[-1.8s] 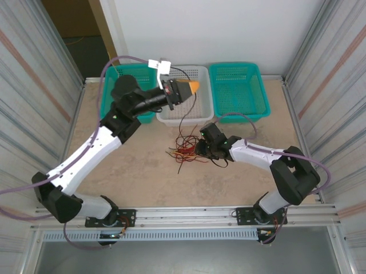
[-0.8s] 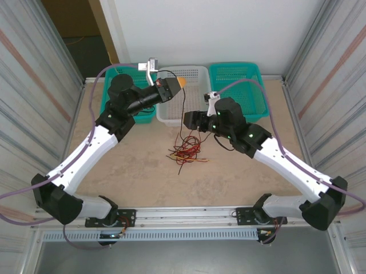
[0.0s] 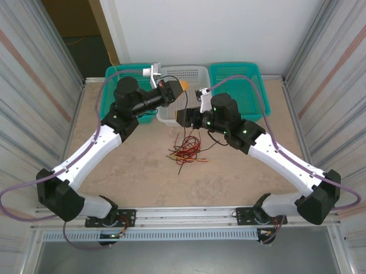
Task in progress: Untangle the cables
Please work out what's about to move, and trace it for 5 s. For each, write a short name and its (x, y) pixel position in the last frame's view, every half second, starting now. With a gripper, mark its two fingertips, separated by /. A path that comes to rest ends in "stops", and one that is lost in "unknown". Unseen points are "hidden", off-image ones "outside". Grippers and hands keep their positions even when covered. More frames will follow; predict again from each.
black cable: (185, 117) (200, 113) (218, 103) (235, 89) (233, 92) (234, 92) stops
robot's left gripper: (187, 86)/(188, 86) (185, 88)/(186, 86) (167, 113)/(177, 110) (166, 125)/(175, 123) (166, 137)/(175, 135) (171, 149)/(179, 147) (171, 151)/(179, 149) (168, 156)/(175, 153) (166, 158)/(172, 155) (166, 158)/(171, 155) (159, 156)/(162, 152)
robot's right gripper: (177, 113)/(186, 111) (183, 113)/(184, 113) (222, 72)/(223, 72) (235, 65)/(241, 67) (224, 97)/(231, 99) (202, 144)/(214, 145) (201, 151)/(210, 151) (192, 153)/(202, 152) (186, 153)/(196, 151) (193, 155)/(200, 153) (177, 159)/(182, 157)

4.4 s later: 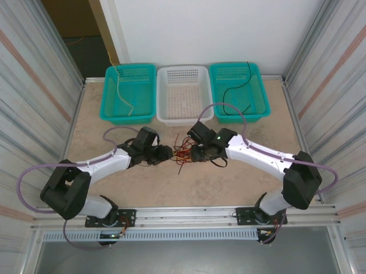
black cable: (185, 154) (184, 149) (184, 145) (183, 141) (180, 142) (178, 144) (178, 144) (178, 145) (181, 147) stops
black cable: (185, 152) (185, 147) (185, 142) (184, 138) (182, 139) (179, 140) (180, 141) (181, 142) (183, 145) (180, 148) (178, 149)
yellow cable: (185, 158) (186, 153) (186, 148) (187, 145) (186, 147) (184, 149) (184, 150) (184, 150) (184, 148) (184, 144) (184, 137)
robot's left gripper: (167, 158)/(173, 155) (158, 157)/(162, 153) (164, 151)/(167, 147) (177, 141)/(180, 139) (174, 136)/(177, 136) (169, 133)/(174, 132) (170, 133)/(175, 133) (175, 136)/(179, 136) (178, 137)/(181, 138) (182, 138)/(182, 138) (182, 135)/(182, 135)
robot's right gripper: (195, 156)/(204, 154) (176, 160)/(184, 156) (182, 154)/(182, 153) (184, 143)/(185, 143) (182, 145)/(182, 145) (181, 145)/(181, 145) (180, 145)/(180, 145) (180, 145)/(180, 145) (180, 145)/(181, 145) (186, 142)/(195, 142) (190, 144)/(199, 145)

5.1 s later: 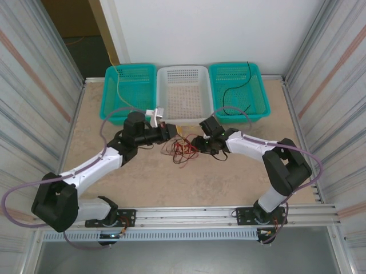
black cable: (183, 147) (183, 144) (183, 141) (184, 139) (180, 140) (178, 142) (177, 142) (176, 140) (177, 138) (181, 129) (202, 113)
black cable: (178, 150) (178, 153) (177, 157) (177, 161) (176, 163) stops
yellow cable: (184, 136) (185, 133) (187, 131) (188, 128) (192, 137) (187, 152) (178, 159) stops
tangle of red cables: (184, 149) (184, 146) (185, 143) (186, 140) (193, 149) (198, 156) stops
robot's left gripper: (181, 130)/(181, 130) (173, 116)/(173, 116) (180, 122)/(180, 122) (182, 122)/(182, 122) (172, 113)/(172, 113) (159, 108)/(159, 108) (151, 97)/(151, 97) (152, 100)/(152, 100) (152, 94)/(152, 94) (147, 93)/(148, 93) (155, 130)/(158, 127)
robot's right gripper: (194, 147)/(203, 149) (204, 140)/(215, 143) (200, 116)/(208, 118) (196, 112)/(196, 112) (213, 136)/(213, 136) (215, 146)/(217, 147) (210, 136)/(221, 140) (184, 136)/(195, 137) (173, 141)/(184, 140) (179, 132)/(179, 132) (205, 91)/(206, 91)

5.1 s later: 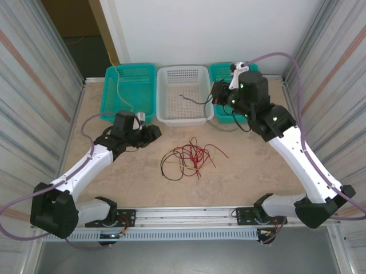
black cable: (207, 109) (237, 91) stops
yellow cable: (177, 160) (177, 160) (177, 160) (177, 160) (177, 155) (177, 140) (177, 126) (180, 122) (175, 114) (144, 94) (138, 81)
robot's left gripper: (157, 137)/(162, 133) (164, 154)/(171, 149) (162, 159)/(170, 153) (166, 164)/(172, 157) (171, 160)/(171, 160) (163, 142)/(164, 142) (169, 120)/(169, 120) (172, 122)/(172, 122) (171, 123)/(172, 123) (132, 94)/(133, 94) (108, 80)/(108, 80)
robot's right gripper: (214, 85)/(215, 85) (248, 60)/(248, 60) (246, 65)/(253, 71) (227, 107)/(235, 111) (208, 139)/(214, 140) (193, 131)/(204, 132) (188, 121)/(200, 121) (199, 119)/(201, 119) (207, 107)/(219, 106) (217, 115)/(230, 117) (191, 138)/(201, 139)

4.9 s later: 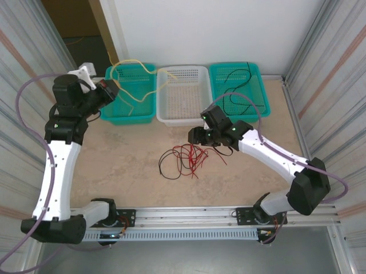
yellow cable: (139, 79) (134, 88) (130, 97) (128, 100) stops
tangle of red cables: (193, 156) (193, 156) (193, 156) (193, 156) (193, 156) (194, 153) (195, 148) (196, 143) (193, 143) (188, 145) (182, 147)
robot's left gripper: (117, 84)/(118, 83) (103, 69)/(103, 69) (117, 94)/(120, 85) (137, 93)/(145, 90) (159, 132)/(162, 131) (161, 135)/(164, 134) (169, 132)/(174, 130) (188, 133)/(192, 134) (193, 136)/(193, 136) (178, 138)/(178, 138) (173, 139)/(173, 139)
robot's right gripper: (191, 138)/(201, 139) (190, 138)/(200, 140) (191, 137)/(201, 139) (193, 144)/(204, 145) (190, 145)/(197, 146) (193, 144)/(193, 144) (198, 133)/(198, 133) (199, 127)/(200, 126) (201, 125)/(201, 125) (202, 131)/(214, 130) (193, 139)/(205, 137)

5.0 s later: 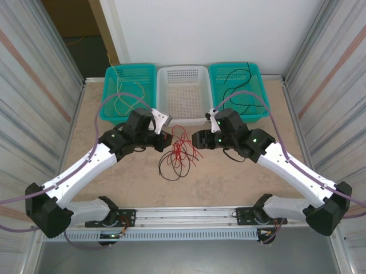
tangle of red cables: (182, 147) (182, 143) (182, 139) (181, 142) (179, 156) (178, 162) (177, 162) (176, 163) (176, 162) (180, 158) (183, 154)
robot's left gripper: (173, 139)/(173, 139) (173, 136)/(174, 136) (171, 130)/(171, 130) (162, 126)/(162, 126) (157, 120)/(157, 120) (167, 138)/(167, 138) (155, 146)/(162, 144) (152, 161)/(159, 156) (156, 160)/(156, 160) (149, 164)/(149, 164) (165, 140)/(172, 137)
robot's right gripper: (194, 139)/(205, 137) (192, 145)/(201, 143) (194, 142)/(201, 141) (205, 148)/(206, 148) (205, 150)/(216, 150) (186, 150)/(192, 150) (171, 160)/(181, 160) (172, 157)/(177, 157) (177, 151)/(178, 151) (195, 124)/(196, 124) (188, 133)/(189, 133)

